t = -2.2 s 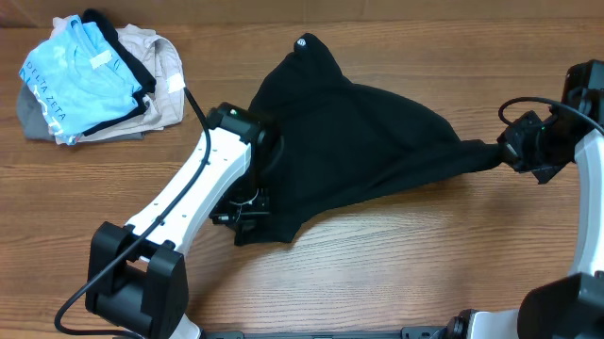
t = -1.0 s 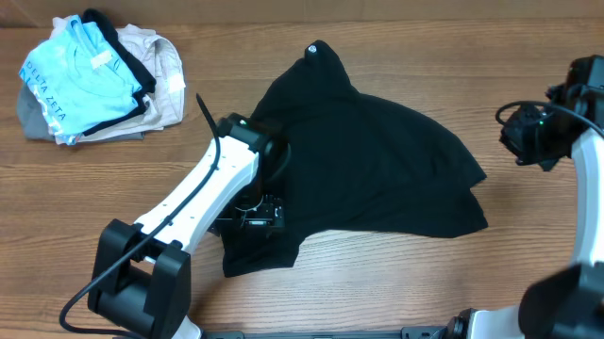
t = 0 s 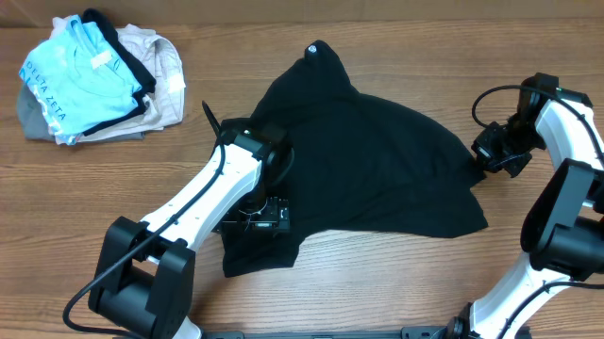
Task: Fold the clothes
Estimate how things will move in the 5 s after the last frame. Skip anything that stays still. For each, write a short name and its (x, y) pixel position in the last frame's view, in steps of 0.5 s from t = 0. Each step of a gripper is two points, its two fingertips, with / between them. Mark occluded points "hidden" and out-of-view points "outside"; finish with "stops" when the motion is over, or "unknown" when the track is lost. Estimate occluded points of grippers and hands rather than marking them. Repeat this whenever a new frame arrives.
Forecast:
robot's left gripper: (225, 234)/(272, 233) (225, 234)/(272, 233) (227, 230)/(275, 229) (231, 225)/(278, 223) (230, 226)/(277, 224) (230, 226)/(277, 224) (230, 226)/(277, 225) (230, 226)/(277, 225) (231, 225)/(278, 223) (234, 220)/(280, 218) (234, 221)/(280, 219)
robot's right gripper: (475, 167)/(475, 167) (470, 175)/(470, 175) (481, 152)/(481, 152) (492, 131)/(492, 131) (497, 147)/(497, 147) (473, 165)/(473, 165) (470, 169)/(470, 169) (464, 173)/(464, 173) (465, 144)/(465, 144) (481, 127)/(481, 127) (478, 142)/(492, 156)

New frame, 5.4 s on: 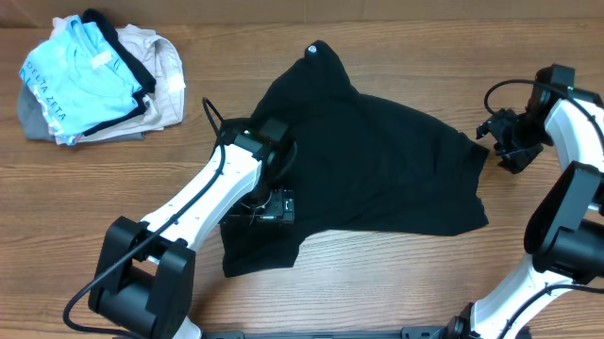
black t-shirt: (348, 164) (348, 164) (348, 164) (361, 154) (368, 149) stops
robot's right gripper: (477, 140)/(499, 164) (473, 150)/(489, 169) (480, 156)/(482, 158) (502, 125)/(502, 125) (527, 75)/(554, 106) (523, 68)/(558, 101) (470, 122)/(499, 140) (458, 119)/(485, 132) (458, 130)/(481, 140) (466, 132)/(485, 140) (474, 135)/(475, 135)

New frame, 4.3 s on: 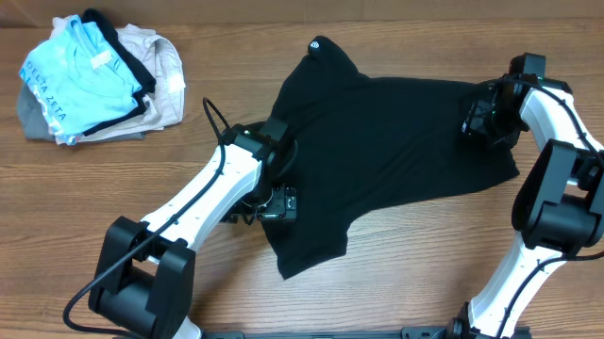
black t-shirt: (368, 149) (368, 149) (368, 149) (369, 149) (371, 151) (377, 157) (377, 159) (377, 159) (378, 162) stops
robot's left gripper: (236, 221)/(282, 219) (236, 221)/(283, 219) (236, 220)/(283, 219) (236, 220)/(283, 219) (236, 221)/(282, 220) (235, 222)/(282, 221) (247, 213)/(292, 215) (300, 222)/(310, 223) (298, 240)/(298, 240) (291, 256)/(291, 256) (280, 275)/(280, 275)
robot's right gripper: (463, 131)/(487, 140) (470, 134)/(479, 138) (476, 134)/(476, 134) (503, 145)/(503, 145) (518, 181)/(518, 181) (519, 212)/(521, 215) (480, 199)/(507, 228) (465, 210)/(469, 214) (458, 219)/(459, 220) (462, 225)/(462, 226) (479, 242)/(479, 242)

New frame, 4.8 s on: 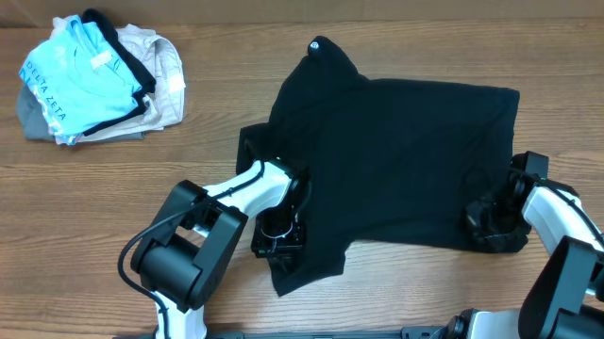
black t-shirt: (378, 166) (378, 167) (378, 168) (378, 168) (379, 168) (380, 170) (380, 170) (380, 170) (380, 170) (383, 173) (386, 176)
robot's left gripper: (285, 270)/(286, 270) (257, 292)/(257, 292) (249, 295)/(249, 295) (280, 258)/(285, 258) (285, 264)/(285, 264) (282, 266)/(282, 266) (277, 267)/(282, 266) (272, 267)/(290, 263) stops
robot's right gripper: (468, 232)/(469, 233) (491, 244)/(492, 246) (518, 247)/(518, 248) (496, 201)/(499, 206) (490, 204)/(490, 204) (498, 228)/(498, 228) (516, 240)/(517, 240) (501, 229)/(511, 250) (504, 242)/(505, 243) (521, 246)/(521, 246) (526, 248)/(531, 261)

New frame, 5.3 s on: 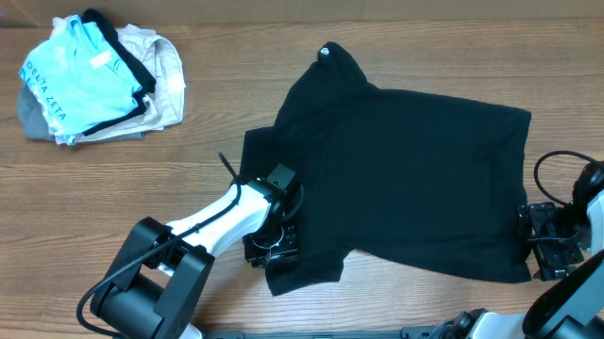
robot's left gripper: (271, 267)/(291, 262) (271, 267)/(292, 262) (271, 266)/(292, 262) (271, 266)/(292, 262) (271, 266)/(292, 262) (271, 266)/(293, 262) (271, 266)/(293, 262) (271, 266)/(293, 261) (286, 249)/(286, 249) (250, 242)/(296, 242) (241, 256)/(287, 259)
robot's right gripper: (518, 233)/(537, 278) (514, 194)/(534, 238) (510, 200)/(527, 237) (511, 206)/(524, 233) (507, 208)/(521, 236) (512, 228)/(513, 230) (526, 240)/(526, 241) (527, 219)/(545, 265) (472, 194)/(492, 224) (428, 187)/(458, 217) (429, 188)/(458, 220)

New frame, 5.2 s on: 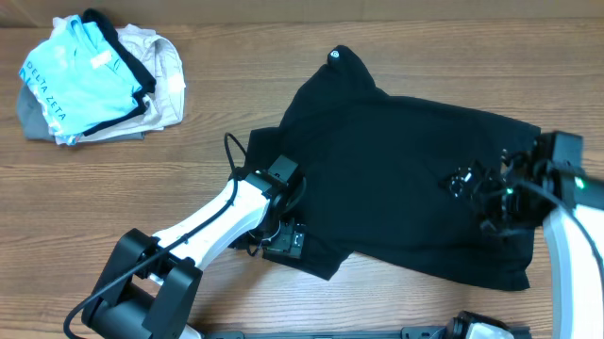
robot's left gripper: (247, 248)/(291, 253) (260, 244)/(293, 250) (274, 251)/(283, 252) (277, 253)/(278, 253) (277, 253)/(277, 253) (277, 253)/(277, 253) (277, 253)/(277, 253) (277, 253)/(277, 253) (277, 253)/(277, 253) (276, 254)/(277, 254) (266, 260)/(267, 260)
robot's right gripper: (437, 185)/(468, 218) (443, 208)/(478, 242) (468, 206)/(496, 251) (530, 232)/(536, 285) (533, 256)/(531, 307) (528, 264)/(523, 309) (522, 276)/(521, 314) (518, 276)/(516, 309) (516, 283)/(516, 295) (510, 289)/(510, 289) (555, 270)/(555, 270)

